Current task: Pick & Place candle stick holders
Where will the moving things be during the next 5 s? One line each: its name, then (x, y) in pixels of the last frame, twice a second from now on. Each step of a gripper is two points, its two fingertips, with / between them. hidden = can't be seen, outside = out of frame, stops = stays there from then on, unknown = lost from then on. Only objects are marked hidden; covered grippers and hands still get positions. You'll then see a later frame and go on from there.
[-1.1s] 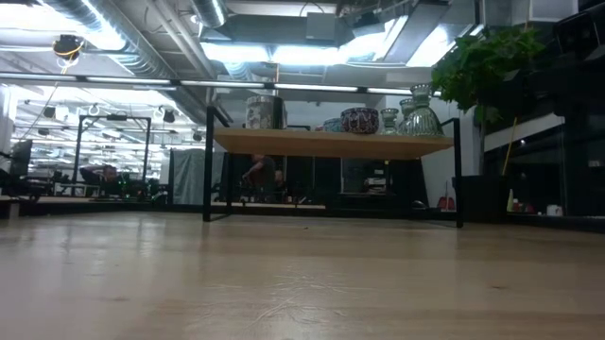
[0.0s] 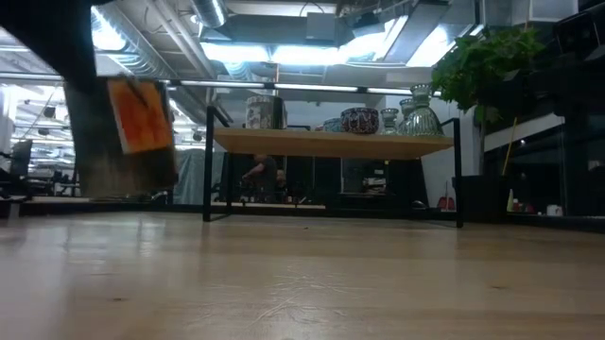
striped candle holder with orange tag: (121, 137) (176, 113) (231, 90) (263, 77) (263, 89) (264, 104) stops
robot's left gripper: (88, 86)/(88, 86) (162, 37)/(162, 37) (231, 31)/(231, 31) (260, 38)/(260, 38) (254, 60)/(254, 59) (259, 82)/(259, 82) (260, 80)/(258, 80) (257, 40)/(254, 39) (235, 24)/(232, 21) (217, 31)/(212, 27) (200, 60)/(193, 56)

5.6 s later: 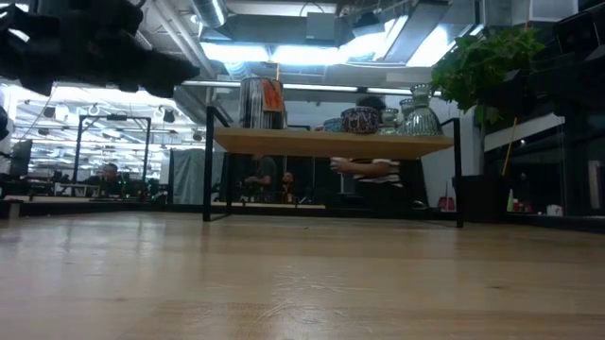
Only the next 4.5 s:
robot's left gripper: (199, 70)/(192, 65) (183, 112)/(175, 108) (162, 112)/(160, 111) (160, 100)/(159, 100) stops

